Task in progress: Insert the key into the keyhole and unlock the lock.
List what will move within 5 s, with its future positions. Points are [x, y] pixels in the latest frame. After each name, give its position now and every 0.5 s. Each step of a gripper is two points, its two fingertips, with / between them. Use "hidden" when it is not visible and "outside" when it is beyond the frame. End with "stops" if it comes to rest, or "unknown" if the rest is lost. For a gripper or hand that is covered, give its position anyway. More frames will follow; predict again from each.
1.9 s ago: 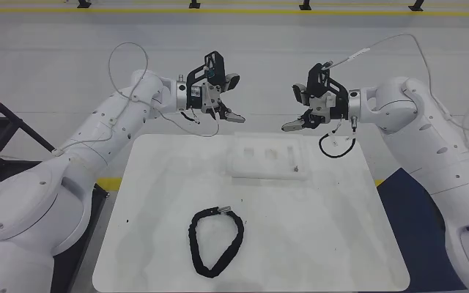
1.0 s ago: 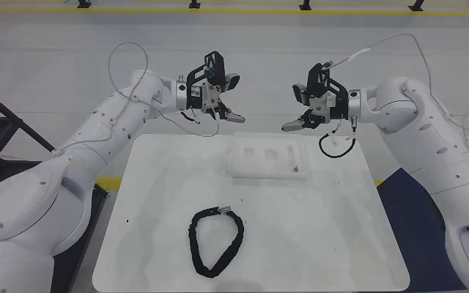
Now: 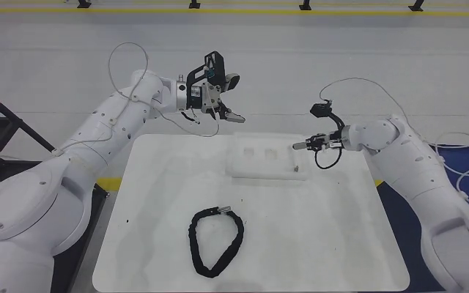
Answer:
small silver key: [296, 169] [296, 169] [296, 169] [296, 169] [296, 169] [296, 169] [294, 167] [294, 158] [293, 152] stops
robot's right gripper: [292, 147]/[315, 142] [282, 157]/[308, 159] [283, 158]/[309, 159] [277, 171]/[306, 165] [286, 170]/[301, 168] [289, 171]/[298, 170] [294, 168]/[294, 168] [295, 161]/[295, 161] [287, 151]/[288, 151] [291, 148]/[291, 148] [297, 153]/[297, 153]

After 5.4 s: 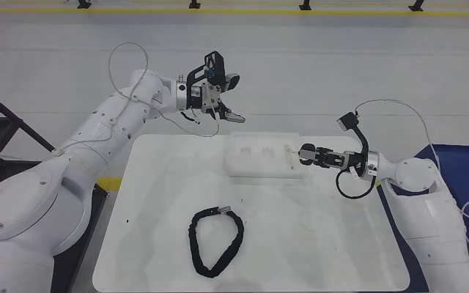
small silver key: [297, 152] [297, 152] [297, 152] [297, 152] [297, 152] [297, 152] [297, 152] [297, 152] [297, 152] [296, 158] [294, 166]
black sleeved chain lock: [216, 241] [216, 241] [216, 241] [216, 241] [216, 241] [216, 241] [216, 241] [216, 241] [218, 239] [225, 227] [234, 210]
robot's left gripper: [239, 79]/[244, 123] [237, 102]/[238, 146] [227, 139]/[223, 180] [228, 164]/[217, 203] [228, 167]/[216, 207] [223, 189]/[213, 228] [223, 197]/[214, 235] [223, 207]/[219, 224] [229, 206]/[229, 208] [237, 195]/[236, 197] [247, 180]/[247, 183]
robot's right gripper: [297, 153]/[297, 153] [297, 153]/[297, 153] [297, 153]/[297, 153] [297, 153]/[297, 153] [297, 153]/[297, 153] [297, 153]/[297, 153] [297, 153]/[297, 153] [297, 153]/[297, 153] [297, 153]/[297, 153] [291, 159]/[291, 159] [290, 174]/[291, 174]

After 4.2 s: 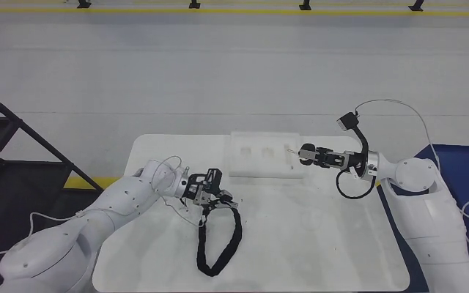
small silver key: [297, 152] [295, 161] [293, 170] [289, 179] [281, 193] [278, 193] [276, 196] [275, 200] stops
black sleeved chain lock: [219, 237] [229, 220] [238, 204] [244, 197] [248, 201] [253, 199] [253, 201] [252, 202] stops
robot's left gripper: [232, 202]/[231, 204] [242, 189]/[241, 191] [251, 176]/[251, 178] [253, 176]/[253, 179] [254, 191]/[254, 194] [258, 188]/[258, 190] [257, 191]/[257, 193] [256, 198]/[256, 200] stops
robot's right gripper: [297, 153]/[297, 153] [289, 168]/[289, 167] [291, 174]/[291, 174] [289, 178]/[289, 178] [281, 192]/[281, 192] [276, 192]/[277, 192] [276, 195]/[276, 195] [275, 202]/[275, 202] [272, 201]/[272, 200] stops

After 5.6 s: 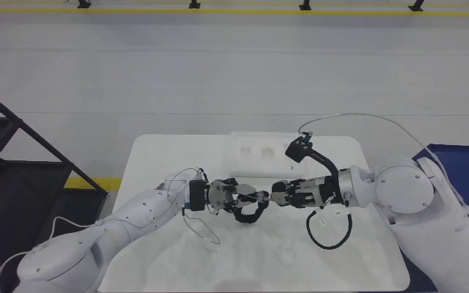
small silver key: [270, 198] [270, 196] [276, 200] [268, 174] [271, 172] [273, 170] [276, 168] [276, 172] [276, 176] stops
black sleeved chain lock: [251, 207] [251, 206] [252, 207] [245, 193] [247, 192] [248, 191] [250, 190] [253, 193] [255, 196] stops
robot's left gripper: [257, 198]/[257, 200] [258, 197]/[258, 199] [258, 196]/[258, 198] [251, 176]/[251, 178] [247, 163]/[247, 165] [254, 167]/[254, 169] [260, 170]/[260, 172] [267, 176]/[267, 178] [267, 180]/[268, 182] [263, 174]/[263, 176] [265, 176]/[265, 178]
robot's right gripper: [269, 197]/[270, 196] [266, 196]/[266, 195] [264, 186]/[264, 186] [274, 185]/[283, 165] [286, 212]/[293, 173] [283, 210]/[294, 162] [268, 213]/[279, 159] [264, 213]/[275, 160] [264, 215]/[273, 161] [266, 212]/[276, 159] [263, 215]/[272, 163]

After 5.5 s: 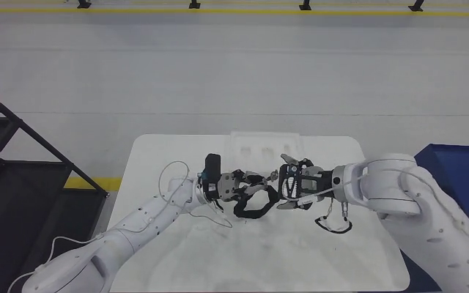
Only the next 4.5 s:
small silver key: [270, 178] [276, 186] [276, 188] [276, 188] [275, 197] [275, 213] [275, 228] [275, 235] stops
black sleeved chain lock: [256, 198] [258, 203] [259, 205] [262, 208] [261, 213] [260, 219] [259, 225] [258, 228] stops
robot's left gripper: [266, 181]/[266, 183] [268, 189]/[268, 191] [269, 191]/[269, 193] [269, 191]/[269, 193] [269, 191]/[269, 193] [263, 196]/[263, 198] [266, 223]/[265, 229] [259, 176]/[256, 217] [245, 129]/[244, 172] [237, 99]/[240, 143]
robot's right gripper: [279, 211]/[282, 158] [277, 197]/[276, 169] [275, 190]/[274, 180] [273, 188]/[273, 187] [270, 197]/[272, 181] [277, 207]/[286, 157] [281, 204]/[291, 157] [289, 193]/[295, 152] [291, 158]/[295, 119] [292, 144]/[298, 103]

